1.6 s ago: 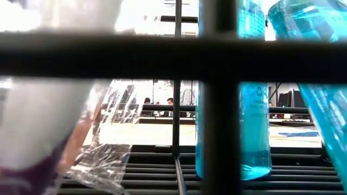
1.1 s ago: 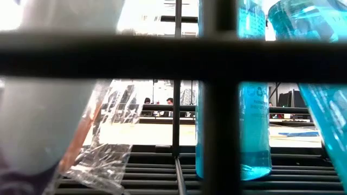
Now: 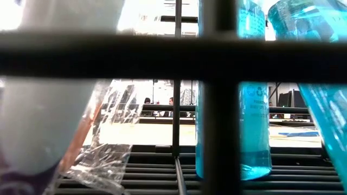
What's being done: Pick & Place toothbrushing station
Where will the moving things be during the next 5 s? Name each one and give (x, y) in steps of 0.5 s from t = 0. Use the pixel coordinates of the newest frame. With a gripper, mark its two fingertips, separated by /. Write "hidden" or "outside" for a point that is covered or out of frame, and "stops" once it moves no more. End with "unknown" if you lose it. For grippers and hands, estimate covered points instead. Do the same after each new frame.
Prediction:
purple and white wrapped toothbrush: hidden hidden (98, 81) (84, 95) (78, 100) (76, 99) (74, 98) (78, 97) (82, 97) stops

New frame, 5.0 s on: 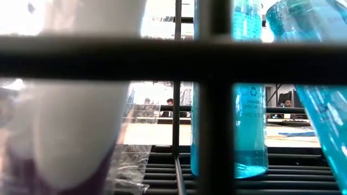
blue wrapped toothbrush: (301, 134) (298, 134) (295, 135) (292, 135) (290, 135) (288, 135) (287, 135) (287, 135) (286, 137) stops
right gripper: outside outside outside outside outside outside outside (284, 115)/(287, 111) (294, 134)/(293, 129) (284, 128)/(286, 123) (275, 121)/(279, 118)

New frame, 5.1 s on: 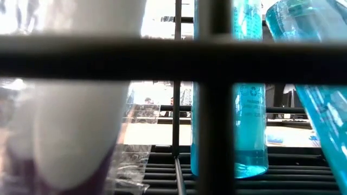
blue wrapped toothbrush: (287, 139) (289, 139) (292, 138) (275, 134) hidden hidden hidden hidden hidden hidden hidden
right gripper: (273, 120)/(278, 116) (276, 129)/(288, 121) (279, 137)/(298, 126) (284, 145)/(277, 129) outside outside outside outside outside outside outside

